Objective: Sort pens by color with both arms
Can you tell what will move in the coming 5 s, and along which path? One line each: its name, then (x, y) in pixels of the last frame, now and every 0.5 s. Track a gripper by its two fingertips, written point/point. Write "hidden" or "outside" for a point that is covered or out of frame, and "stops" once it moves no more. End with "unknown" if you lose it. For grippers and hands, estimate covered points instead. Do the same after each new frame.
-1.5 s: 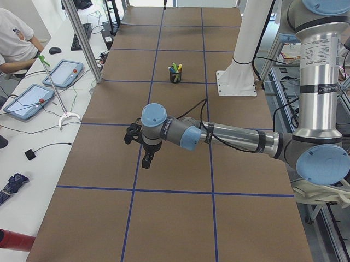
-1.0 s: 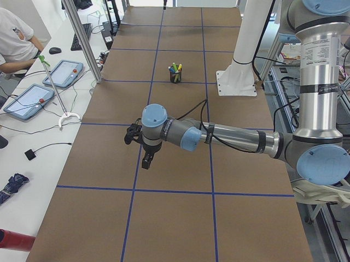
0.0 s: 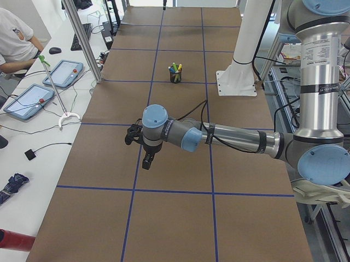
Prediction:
robot's left gripper: (148, 167)/(155, 150) (148, 167)/(155, 150) (148, 166)/(155, 150) (148, 166)/(155, 150) (148, 167)/(155, 151) (148, 170)/(155, 153) (149, 171)/(155, 155) (149, 172)/(156, 155) (149, 176)/(155, 158) stops
robot's right gripper: (165, 11)/(165, 7) (165, 14)/(165, 11) (165, 20)/(165, 18) (160, 38)/(162, 34) (160, 47)/(164, 43) (164, 54)/(167, 48) (166, 58)/(167, 53) (165, 59)/(167, 54) (166, 66)/(165, 58) (169, 68)/(167, 60) (169, 67)/(168, 63)

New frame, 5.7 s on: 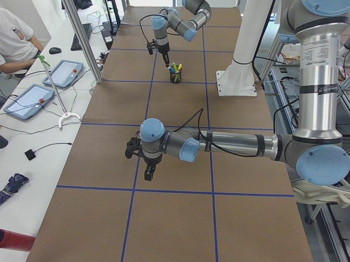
blue pen: (174, 74) (174, 74) (174, 73) (174, 73) (172, 71) (160, 64) (148, 57) (138, 53) (132, 52) (133, 53) (137, 56)
robot's left gripper: (150, 177)/(156, 160) (150, 177)/(156, 160) (150, 178)/(156, 160) (150, 177)/(156, 160) (150, 177)/(156, 160) (150, 177)/(156, 159) (150, 176)/(156, 159) (150, 176)/(156, 159) (150, 175)/(156, 158) (149, 173)/(155, 156) (147, 171)/(154, 154)
robot's right gripper: (168, 68)/(167, 66) (168, 71)/(166, 66) (169, 71)/(167, 65) (169, 70)/(169, 68) (170, 66)/(169, 64) (164, 55)/(163, 53) (148, 48)/(148, 46) (137, 44)/(137, 42) (134, 44)/(134, 43) (132, 47)/(132, 45) (139, 53)/(139, 51)

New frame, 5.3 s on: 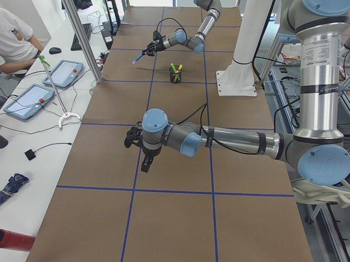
blue pen: (139, 58) (138, 60) (137, 61) (138, 64) (140, 67) stops
robot's left gripper: (147, 169)/(154, 152) (146, 168)/(154, 152) (146, 168)/(153, 151) (146, 167)/(153, 151) (146, 167)/(153, 151) (146, 167)/(153, 150) (146, 164)/(153, 148) (147, 142)/(151, 125) (152, 105)/(151, 90) (165, 79)/(163, 66) (176, 76)/(174, 63)
robot's right gripper: (142, 54)/(142, 53) (142, 56)/(142, 54) (141, 58)/(141, 56) (141, 59)/(141, 56) (142, 61)/(142, 52) (147, 59)/(146, 53) (153, 54)/(152, 52) (152, 42)/(152, 41) (153, 31)/(154, 30) (153, 26)/(153, 24) (154, 22)/(154, 21)

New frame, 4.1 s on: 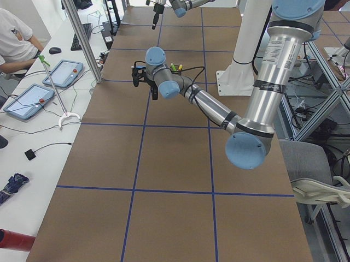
red and white marker: hidden hidden (176, 75) (176, 75) (176, 75) (176, 75) (176, 75) (176, 75) (174, 70) (168, 63) (153, 58)
robot's left gripper: (154, 98)/(153, 84) (168, 78)/(166, 65) (177, 75)/(176, 63) (177, 74)/(175, 63) (177, 75)/(175, 64) (178, 75)/(177, 66) (178, 74)/(177, 68) (178, 74)/(177, 69) (178, 69)/(177, 67) (171, 59)/(171, 56) (157, 58)/(156, 55)
robot's right gripper: (153, 30)/(154, 29) (153, 25)/(153, 23) (154, 22)/(154, 21) stops

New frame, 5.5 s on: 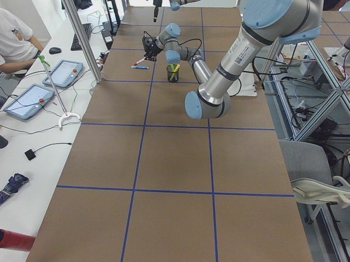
red and white marker: (141, 61) (135, 62) (135, 66) (137, 71) (139, 75) hidden hidden hidden hidden hidden hidden
robot's left gripper: (146, 59)/(145, 57) (140, 60)/(139, 58) (140, 67)/(139, 65) (143, 69)/(142, 67) (143, 70)/(142, 67) (143, 65)/(141, 56) (141, 72)/(140, 62) (135, 94)/(135, 83) (133, 112)/(133, 100) stops
robot's right gripper: (155, 23)/(155, 21) (155, 23)/(155, 21) (156, 26)/(156, 24) (156, 27)/(156, 25) (156, 27)/(156, 25) (154, 27)/(155, 25) (150, 32)/(152, 32) (155, 49)/(160, 49) (164, 61)/(167, 59) (171, 64)/(171, 62) (172, 64)/(171, 62)

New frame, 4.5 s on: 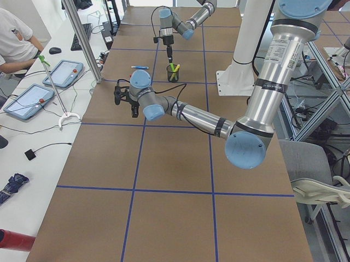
green pen: (174, 71) (174, 71) (174, 71) (174, 71) (174, 71) (174, 71) (174, 71) (174, 71) (174, 71) (174, 71) (165, 65)
robot's right gripper: (171, 64)/(171, 62) (172, 64)/(171, 62) (171, 64)/(170, 62) (172, 65)/(171, 63) (172, 65)/(172, 63) (172, 65)/(172, 64) (172, 65)/(171, 64) (171, 65)/(171, 64) (171, 65)/(170, 64) (171, 65)/(170, 65) (166, 56)/(166, 55)

